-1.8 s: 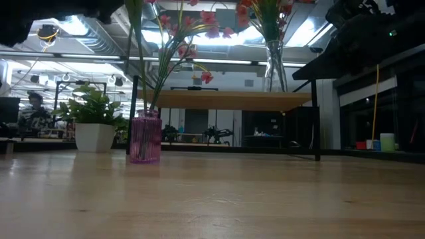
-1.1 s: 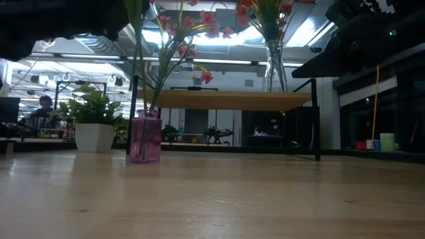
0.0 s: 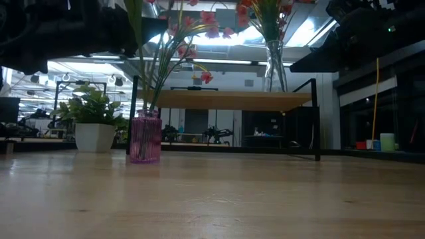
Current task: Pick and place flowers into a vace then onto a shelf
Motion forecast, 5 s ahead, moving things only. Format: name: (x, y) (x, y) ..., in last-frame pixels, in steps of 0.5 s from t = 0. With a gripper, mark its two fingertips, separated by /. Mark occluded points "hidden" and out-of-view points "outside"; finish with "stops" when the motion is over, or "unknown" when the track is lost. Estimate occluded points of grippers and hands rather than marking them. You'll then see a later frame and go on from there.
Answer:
pink ribbed glass vase: (145, 137) (145, 137) (145, 137) (145, 137) (143, 137) (136, 137) stops
pink blossom flower sprig: (175, 58) (175, 58) (175, 58) (174, 59) (166, 60) (153, 59) (150, 58) stops
long leafy flower stem: (161, 44) (169, 46) (171, 48) (172, 50) (173, 53) (163, 53) (146, 52) stops
robot's left gripper: (167, 23)/(167, 23) (171, 41)/(171, 41) (172, 49)/(172, 49) (172, 61)/(172, 61) (170, 71)/(170, 71) (165, 66)/(165, 66) (158, 72)/(157, 70) (151, 59)/(150, 58) (139, 55)/(138, 53) (122, 49)/(120, 47) (115, 58)/(115, 58)

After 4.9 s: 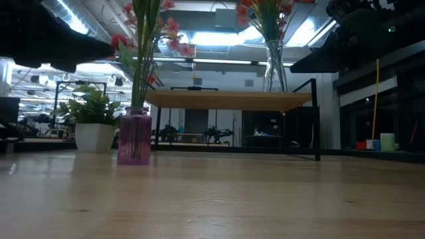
pink ribbed glass vase: (135, 137) (135, 137) (135, 137) (135, 137) (135, 137) (135, 137) (136, 137) (149, 138) (162, 138) (171, 138) (173, 139)
pink blossom flower sprig: (149, 58) (149, 58) (149, 58) (149, 58) (149, 58) (149, 58) (149, 58) (155, 59) (161, 60) (167, 60) (168, 60)
long leafy flower stem: (145, 52) (145, 52) (145, 52) (145, 52) (145, 52) (145, 52) (145, 52) (159, 52) (175, 53) (185, 53) (187, 53)
robot's left gripper: (115, 49)/(115, 49) (121, 66)/(121, 66) (121, 80)/(121, 80) (122, 82)/(120, 77) (117, 96)/(115, 96) (110, 121)/(112, 122) (116, 140)/(117, 147) (131, 140)/(132, 149) (146, 137)/(148, 145) (157, 127)/(163, 128) (158, 132)/(159, 134)

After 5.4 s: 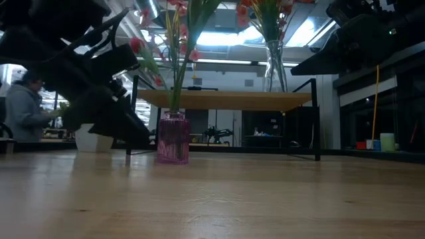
pink ribbed glass vase: (173, 139) (173, 139) (180, 138) (187, 138) (190, 138) (194, 138) (199, 139) (201, 139) (201, 139) (206, 139) (211, 139)
pink blossom flower sprig: (168, 60) (168, 60) (170, 59) (172, 58) (173, 58) (176, 57) (178, 57) (179, 56) (180, 56) (184, 56) (189, 55)
long leafy flower stem: (188, 53) (188, 53) (197, 53) (207, 52) (210, 52) (216, 52) (222, 51) (224, 51) (226, 51) (231, 50) (233, 50)
robot's left gripper: (152, 135)/(152, 141) (151, 122)/(157, 131) (163, 126)/(168, 133) (169, 127)/(169, 129) (173, 122)/(174, 125) (183, 112)/(178, 106) (177, 118)/(170, 115) (171, 134)/(166, 134) (185, 138)/(181, 140) (192, 134)/(186, 132) (197, 119)/(189, 114)

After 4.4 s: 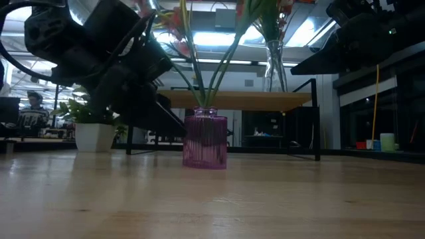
pink ribbed glass vase: (205, 139) (210, 139) (214, 139) (219, 139) (222, 139) (226, 139) (237, 140) (240, 140) (254, 140) stops
pink blossom flower sprig: (183, 56) (188, 55) (192, 54) (196, 53) (199, 52) (202, 51) (211, 48) (212, 46) (219, 44) stops
long leafy flower stem: (230, 50) (233, 50) (235, 50) (238, 49) (242, 48) (246, 48) (261, 46) (262, 44) (285, 43) (291, 42) (290, 42)
robot's left gripper: (192, 134)/(186, 134) (196, 119)/(186, 113) (197, 120)/(194, 116) (197, 123)/(191, 120) (197, 124)/(189, 121) (217, 141)/(208, 142) (234, 129)/(222, 126) (234, 125)/(221, 120) (229, 124)/(221, 122) (220, 142)/(218, 142) (218, 148)/(211, 147)

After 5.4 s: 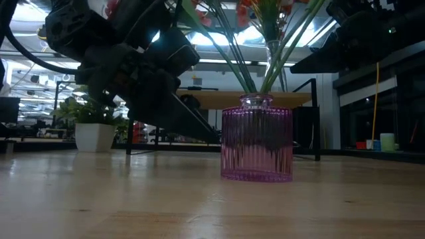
robot's left gripper: (219, 139)/(209, 135) (222, 134)/(211, 131) (222, 135)/(211, 132) (225, 133)/(216, 127) (226, 134)/(216, 125) (224, 137)/(214, 129) (226, 127)/(213, 122) (232, 117)/(221, 108) (234, 118)/(227, 111) (260, 126)/(254, 121) (266, 134)/(259, 129)

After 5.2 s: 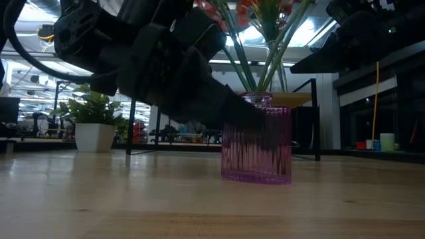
pink ribbed glass vase: (256, 141) (256, 141) (250, 132) (222, 86) (195, 41) (191, 46) (186, 61) (185, 77) (188, 82) stops
pink blossom flower sprig: (228, 42) (228, 42) (228, 42) hidden hidden (190, 31) (181, 31) (179, 35) (182, 38) stops
long leafy flower stem: (282, 42) (282, 42) (275, 40) (235, 28) (196, 17) (192, 24) (195, 29) (203, 36) (207, 40) stops
robot's left gripper: (271, 123)/(265, 115) (269, 124)/(264, 119) (266, 127)/(264, 123) (228, 87)/(224, 79) (202, 40)/(201, 30) (195, 45)/(200, 38) (185, 57)/(192, 53) (183, 73)/(190, 70) (188, 81)/(196, 79) stops
robot's right gripper: (291, 72)/(291, 72) (291, 72)/(291, 72) (291, 72)/(291, 72) (291, 73)/(291, 73) (291, 73)/(291, 73) (291, 73)/(291, 73) (291, 73)/(291, 73) (292, 74)/(291, 75) (292, 77)/(292, 77) (295, 82)/(294, 82) (295, 82)/(294, 82)

